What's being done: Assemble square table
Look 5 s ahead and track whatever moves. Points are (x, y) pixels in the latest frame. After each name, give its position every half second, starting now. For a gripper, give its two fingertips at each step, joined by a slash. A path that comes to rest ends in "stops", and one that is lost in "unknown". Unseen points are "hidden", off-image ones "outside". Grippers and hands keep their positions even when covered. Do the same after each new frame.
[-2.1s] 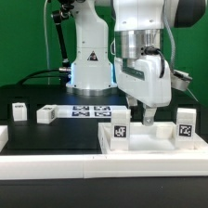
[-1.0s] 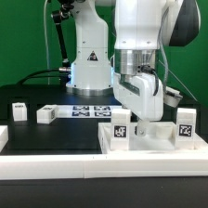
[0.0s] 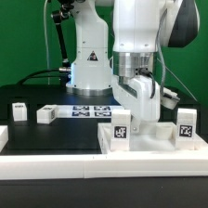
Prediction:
white square tabletop with two legs: (146, 139) (138, 136) (131, 135) (127, 134) (126, 132) (126, 130) (127, 127) (126, 125) (123, 123) (121, 122) (118, 123)
gripper: (132, 130)/(134, 131) (121, 129)/(122, 130) (102, 128)/(103, 129) (98, 128)/(101, 129) (90, 129)/(93, 130) (88, 129)/(91, 129) (86, 129)/(89, 129) (84, 129)/(87, 129) (95, 133)/(97, 133) (102, 134)/(103, 133) (124, 137)/(124, 136)

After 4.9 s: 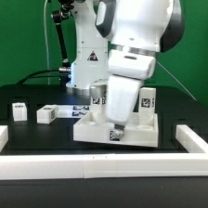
white square tabletop with two legs: (118, 123) (119, 124) (128, 127) (143, 133) (145, 135) stops
gripper: (118, 136)/(118, 136) (125, 138)/(124, 137) (140, 142)/(140, 141) (159, 146)/(158, 145) (158, 144)/(153, 138) (126, 93)/(121, 88) (94, 88)/(95, 84) (71, 88)/(88, 85) (59, 87)/(85, 88) (36, 86)/(70, 87) (28, 92)/(61, 92)

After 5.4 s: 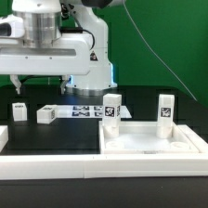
white table leg with tags: (47, 114) (47, 114) (47, 114) (47, 114) (47, 114) (47, 114) (48, 114) (48, 114) (48, 114) (50, 110) (52, 104)
gripper: (24, 94)/(56, 94) (20, 98)/(50, 97) (20, 103)/(48, 103) (25, 104)/(52, 104) (29, 105)/(57, 104) (29, 108)/(56, 108) (28, 113)/(54, 115) (30, 115)/(56, 117) (39, 117)/(50, 118) (43, 115)/(55, 115) (45, 106)/(58, 106)

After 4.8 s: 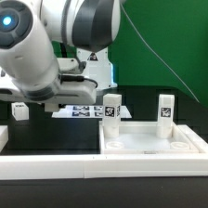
white table leg with tags: (53, 103) (50, 105) (51, 103) (50, 101) (49, 105) (72, 104) (101, 102) (125, 102) (143, 105) (161, 107) (174, 110)
gripper: (46, 106)/(59, 106) (43, 109)/(56, 109) (43, 105)/(58, 105) (41, 102)/(56, 102) (35, 100)/(51, 102) (65, 91)/(82, 92) (73, 92)/(90, 94) (127, 92)/(144, 94) (133, 96)/(150, 98) (153, 96)/(171, 97) (173, 99)/(191, 100)

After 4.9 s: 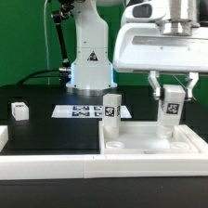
white table leg with tags: (171, 110) (185, 112) (187, 115) (186, 118) (185, 121) (185, 124) stops
gripper: (166, 99)/(183, 99) (179, 100)/(197, 101) (182, 104)/(199, 104) (183, 106)/(200, 106) (180, 110)/(197, 111) (180, 115)/(197, 116) (181, 115)/(198, 116) (171, 115)/(206, 116) (166, 105)/(203, 107) (163, 105)/(199, 107) (168, 106)/(205, 109)

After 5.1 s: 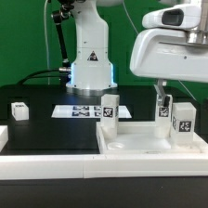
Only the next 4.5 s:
gripper: (168, 106)/(205, 109) (163, 110)/(203, 110) (162, 113)/(203, 110) (169, 115)/(203, 115) (177, 115)/(194, 115) (176, 115)/(194, 116) (178, 114)/(192, 117) (180, 114)/(190, 118) (184, 114)/(188, 118) (185, 114)/(187, 118)

